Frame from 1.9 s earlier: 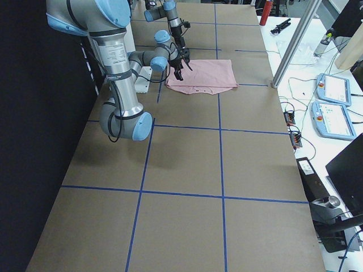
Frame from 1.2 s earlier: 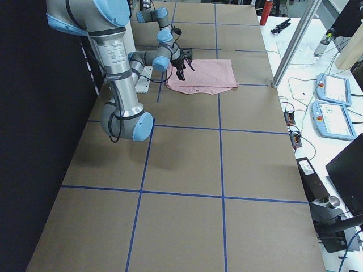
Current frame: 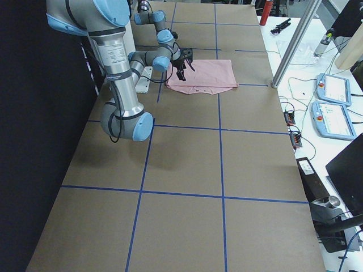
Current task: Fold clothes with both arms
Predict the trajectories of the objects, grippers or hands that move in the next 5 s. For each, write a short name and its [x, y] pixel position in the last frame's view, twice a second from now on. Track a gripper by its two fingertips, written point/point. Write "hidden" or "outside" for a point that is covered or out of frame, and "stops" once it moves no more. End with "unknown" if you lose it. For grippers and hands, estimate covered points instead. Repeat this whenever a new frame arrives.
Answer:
robot's right gripper: [185, 69]/[185, 81] [185, 70]/[185, 81] [186, 74]/[184, 82] [182, 78]/[180, 84] [173, 81]/[171, 87] [171, 83]/[170, 88] [172, 84]/[170, 88] [171, 85]/[170, 88] stops

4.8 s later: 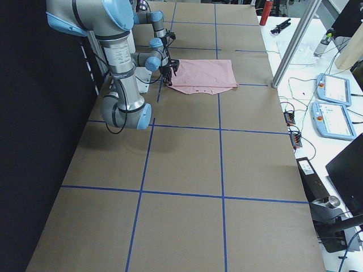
pink shirt: [202, 76] [202, 76] [202, 76] [202, 76] [202, 76] [200, 76] [196, 77] [192, 78] [192, 78] [195, 78] [198, 78]
robot's left gripper: [167, 63]/[167, 63] [167, 63]/[167, 63] [167, 63]/[167, 63] [167, 63]/[167, 63] [167, 63]/[167, 63] [166, 59]/[166, 59] [164, 41]/[164, 41] [168, 41]/[168, 41] [181, 49]/[181, 49] [197, 50]/[197, 50] [223, 42]/[223, 46]
robot's right gripper: [171, 86]/[171, 86] [171, 82]/[170, 87] [171, 82]/[170, 88] [172, 83]/[170, 88] [171, 86]/[171, 86] [172, 82]/[172, 83] [167, 68]/[166, 69] [172, 67]/[172, 68] [190, 71]/[190, 72] [204, 74]/[204, 74] [229, 75]/[229, 81]

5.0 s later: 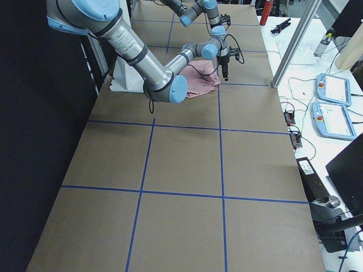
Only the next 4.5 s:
robot's left gripper: [221, 44]/[221, 47] [228, 34]/[227, 41] [228, 15]/[224, 21] outside outside outside stops
robot's right gripper: [227, 76]/[227, 81] [235, 73]/[236, 82] [239, 80]/[243, 90] [242, 116]/[251, 128] [210, 169]/[213, 187] [194, 182]/[195, 202] stops

